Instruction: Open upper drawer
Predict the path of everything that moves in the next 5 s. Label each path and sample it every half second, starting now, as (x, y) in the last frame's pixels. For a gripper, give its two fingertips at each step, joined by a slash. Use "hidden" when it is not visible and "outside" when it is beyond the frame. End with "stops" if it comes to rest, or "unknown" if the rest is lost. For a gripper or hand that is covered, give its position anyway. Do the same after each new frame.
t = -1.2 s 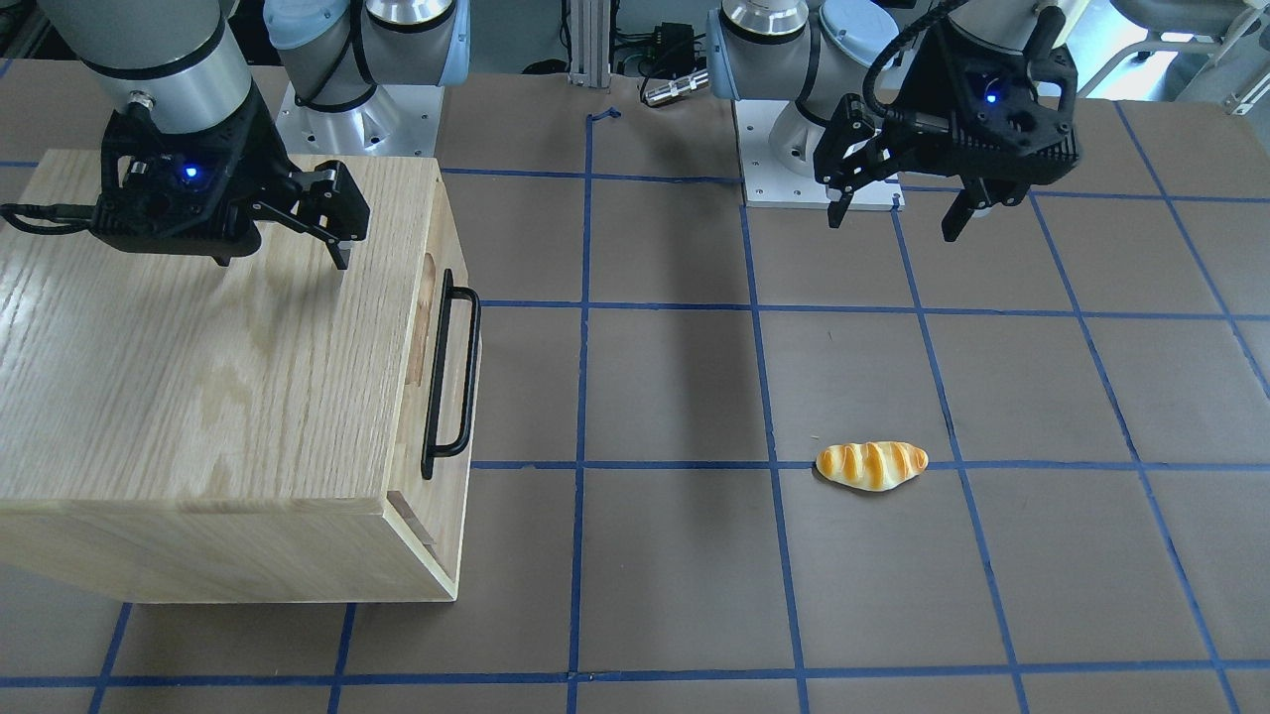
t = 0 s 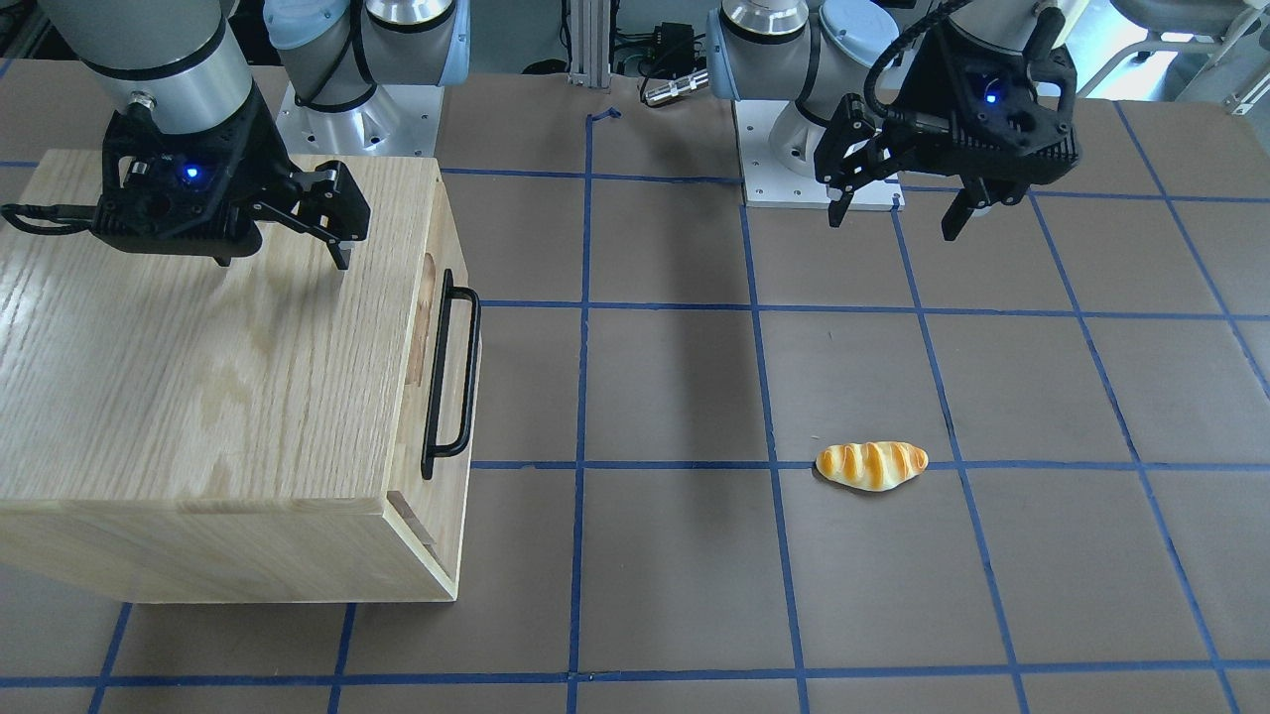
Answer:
robot's left gripper: (945, 226)/(838, 217) (946, 227)/(839, 218) (944, 238)/(838, 230) (939, 246)/(834, 238) (813, 321)/(718, 321) (643, 359)/(553, 355) (585, 368)/(497, 361) (563, 363)/(476, 354) (557, 366)/(472, 359) (552, 370)/(467, 363) (552, 375)/(467, 367)

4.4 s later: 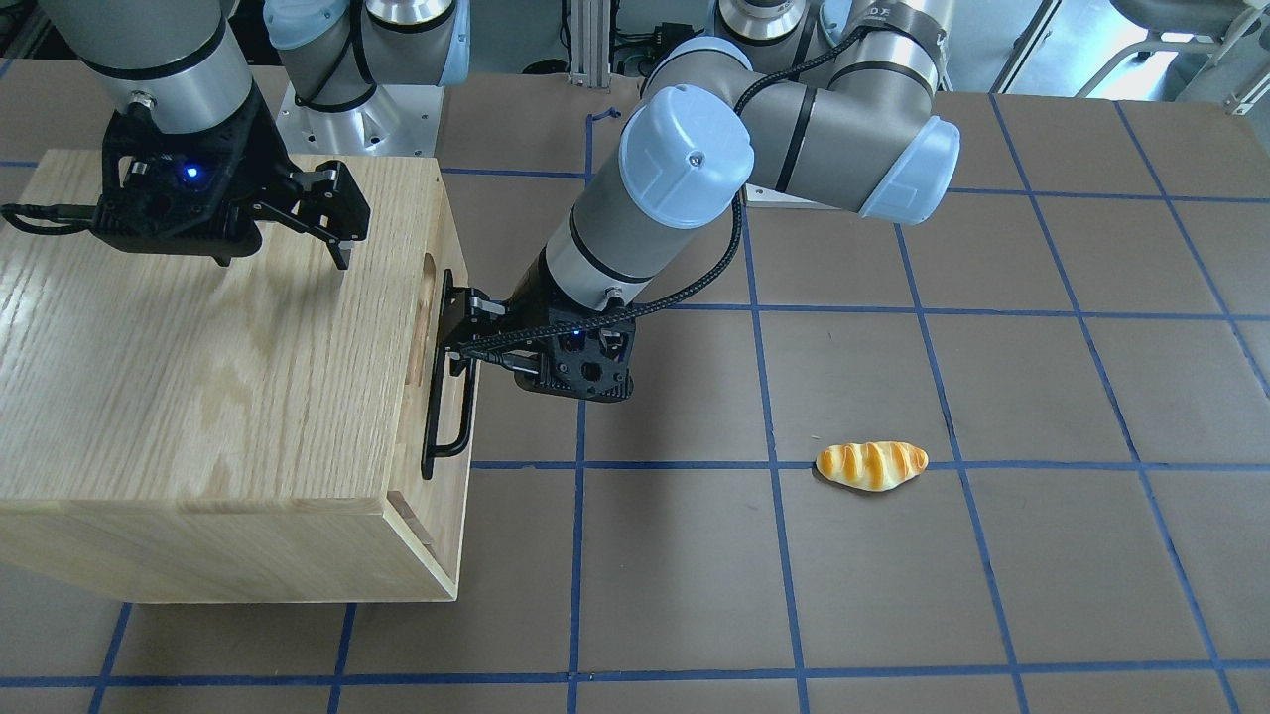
wooden drawer with black handle: (331, 373) (336, 373) (341, 373) (360, 373) (390, 373) (421, 373) (452, 373) (483, 373) (514, 373) stops
robot's left gripper: (554, 369)/(469, 361) (551, 375)/(467, 366) (561, 377)/(476, 366) (577, 381)/(492, 368) (599, 377)/(514, 361) (635, 386)/(550, 371) (689, 385)/(605, 370) (744, 386)/(660, 374) (790, 374)/(705, 364) (915, 284)/(815, 277) (963, 232)/(853, 228)

